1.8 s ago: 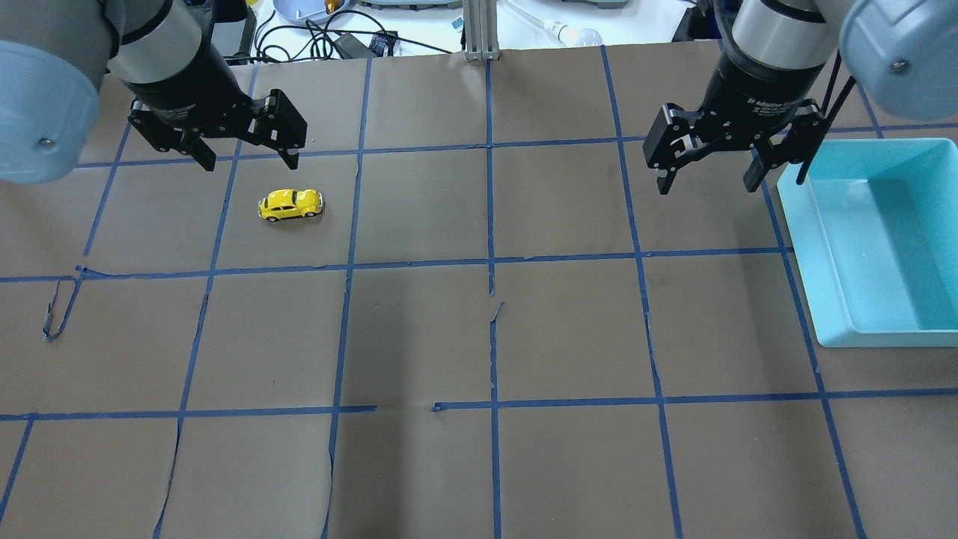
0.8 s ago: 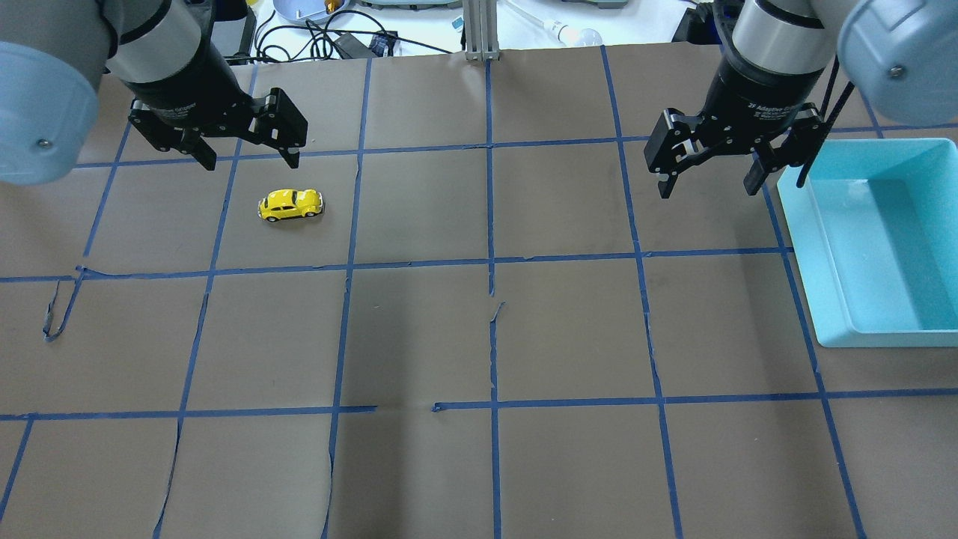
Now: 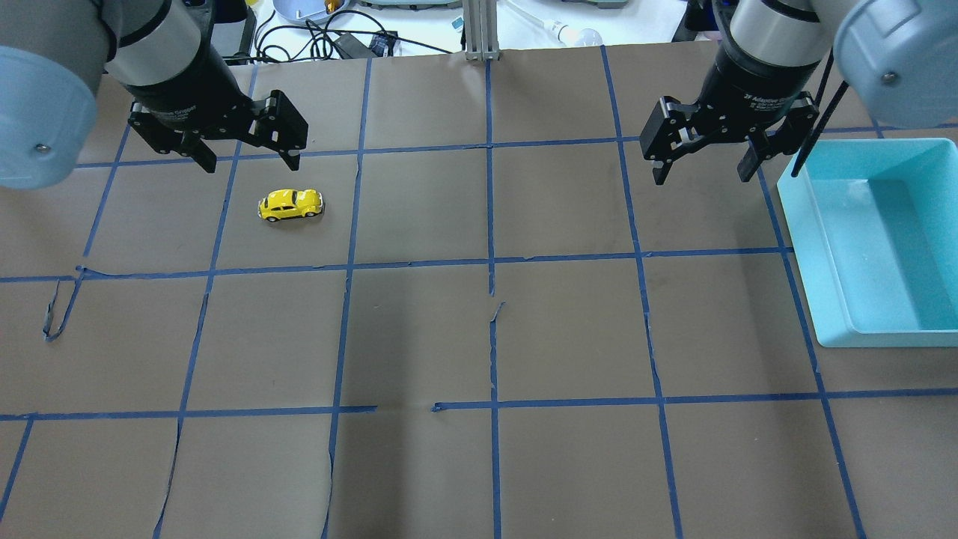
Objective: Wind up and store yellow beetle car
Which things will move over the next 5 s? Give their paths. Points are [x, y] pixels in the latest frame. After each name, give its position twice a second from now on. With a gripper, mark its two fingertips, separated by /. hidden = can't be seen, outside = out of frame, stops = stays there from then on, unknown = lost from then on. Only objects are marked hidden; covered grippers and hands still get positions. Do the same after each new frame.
robot's left gripper: [222, 168]/[293, 162] [222, 170]/[294, 165] [223, 173]/[293, 167] [222, 173]/[293, 167] [222, 172]/[293, 167] [222, 172]/[293, 167] [222, 172]/[293, 167] [223, 169]/[294, 163] [247, 175]/[312, 174] [267, 173]/[315, 192] [246, 167]/[271, 201]

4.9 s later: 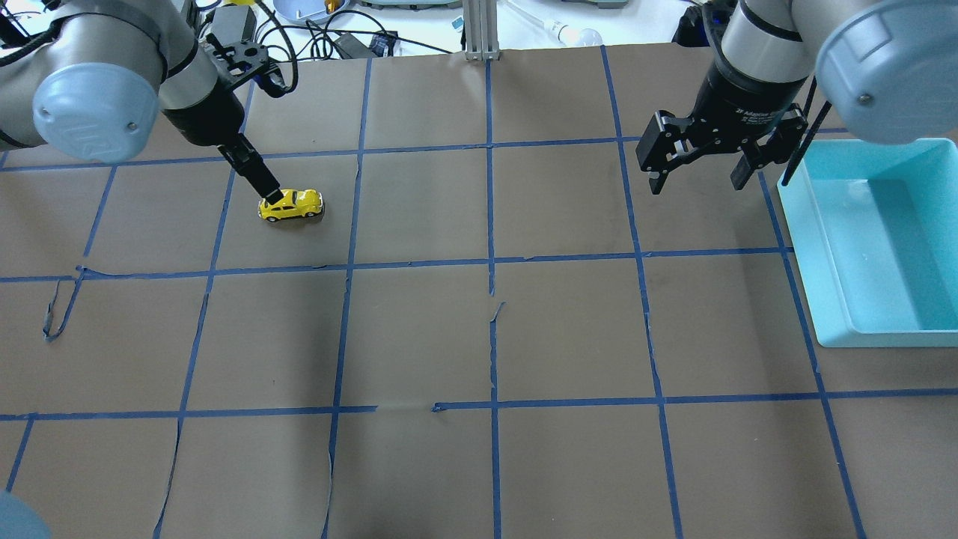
robot's left gripper: [252, 168]/[282, 200] [254, 173]/[264, 213] [275, 184]/[274, 226] [283, 182]/[280, 223] [288, 183]/[285, 222] [292, 194]/[290, 216] [292, 196]/[291, 215] [292, 196]/[290, 215] stops

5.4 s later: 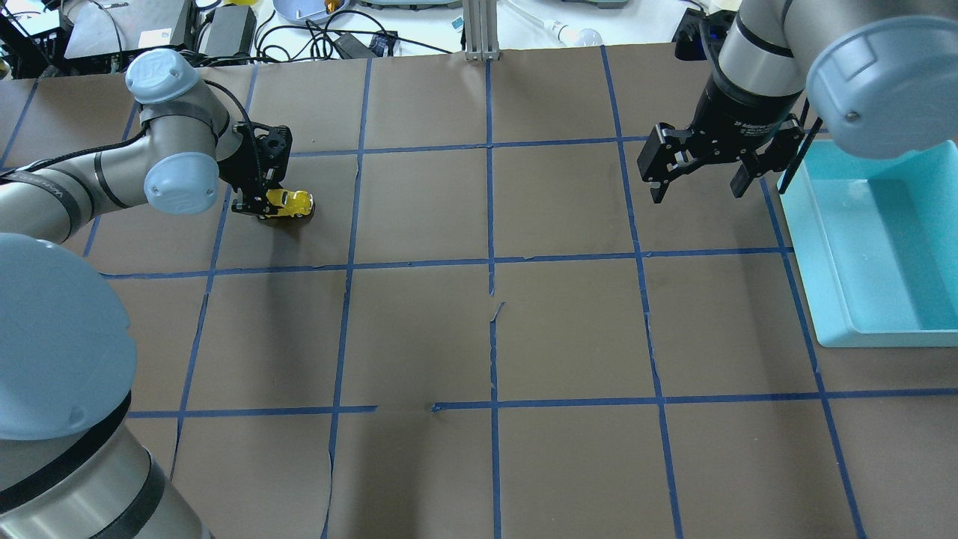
yellow beetle toy car: [280, 205] [269, 206] [263, 207] [259, 208] [256, 209] [255, 211] [300, 211] [400, 209] [476, 208] [498, 208] [501, 208]
robot's left gripper: [285, 198]/[281, 217] [273, 200]/[270, 219] [269, 200]/[265, 219] [263, 202]/[258, 221] [254, 204]/[250, 223] [255, 202]/[249, 227] [252, 189]/[243, 229] [251, 188]/[242, 229] [251, 188]/[242, 228] [249, 187]/[242, 228] [254, 171]/[261, 212]
robot's right gripper: [658, 197]/[732, 191] [658, 196]/[732, 190] [657, 196]/[731, 190] [656, 196]/[730, 191] [655, 196]/[729, 191] [655, 197]/[729, 191] [655, 197]/[728, 191] [655, 197]/[729, 191] [656, 197]/[730, 192] [661, 196]/[735, 189] [678, 190]/[749, 179]

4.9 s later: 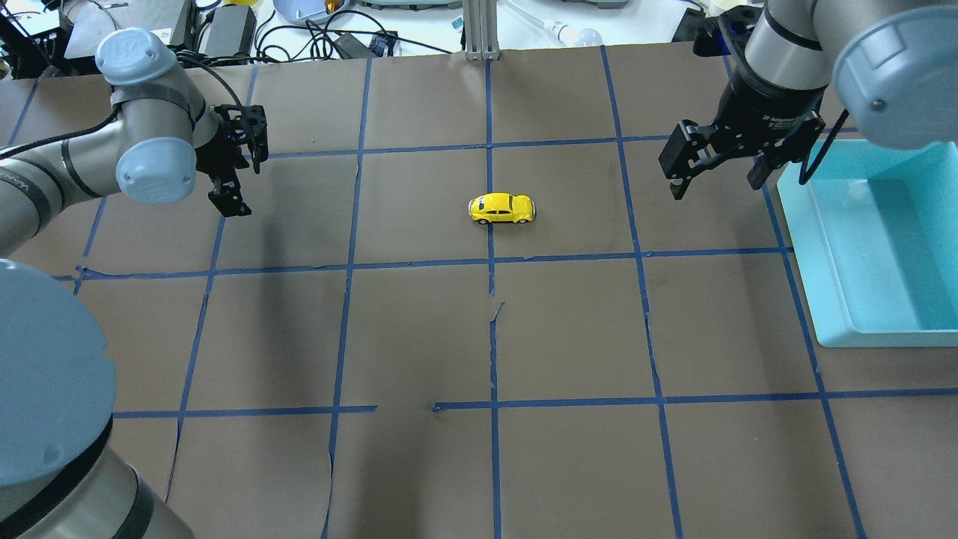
yellow beetle toy car: [501, 208] [501, 208] [501, 208] [501, 208] [501, 208] [501, 208] [501, 208] [501, 208] [516, 196] [598, 152] [757, 147]
robot's left gripper: [251, 176]/[253, 217] [276, 151]/[304, 188] [271, 148]/[323, 176] [249, 170]/[315, 185] [245, 175]/[314, 185] [236, 167]/[309, 167] stops
robot's right gripper: [678, 192]/[749, 182] [645, 187]/[703, 160] [572, 198]/[606, 153] [551, 194]/[571, 145] [526, 206]/[537, 159] [509, 225]/[515, 180] [508, 232]/[511, 187] [508, 229]/[510, 197] [518, 211]/[520, 187] [603, 169]/[608, 143] [777, 158]/[778, 131]

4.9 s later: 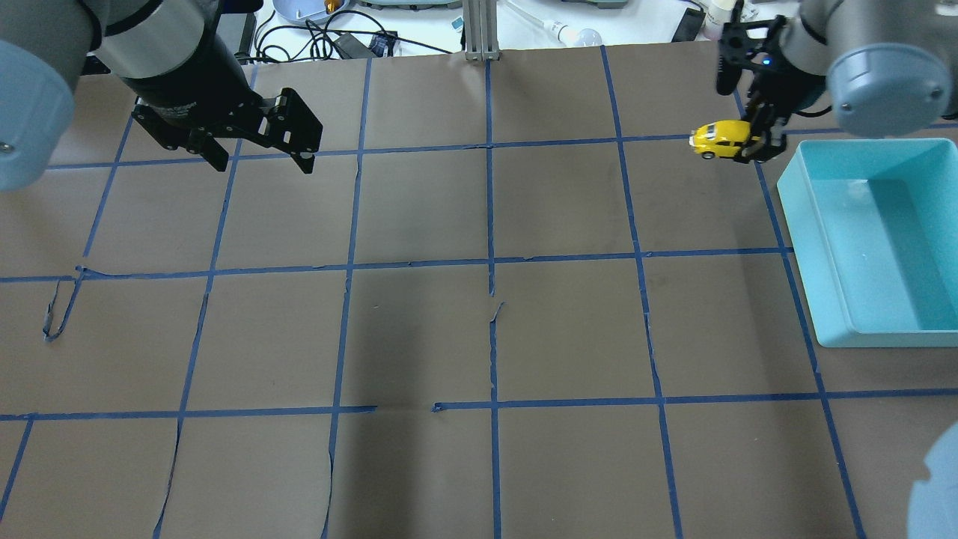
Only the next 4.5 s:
yellow beetle toy car: [729, 141] [870, 171] [886, 220] [879, 257] [871, 271] stops
robot's right gripper: [740, 155]/[742, 128] [899, 181]/[892, 154] [912, 241]/[900, 215] [898, 266]/[886, 241] [909, 259]/[891, 208] [937, 228]/[954, 175] [878, 221]/[942, 201] [776, 190]/[852, 183] [700, 178]/[780, 180] [677, 171]/[760, 174]

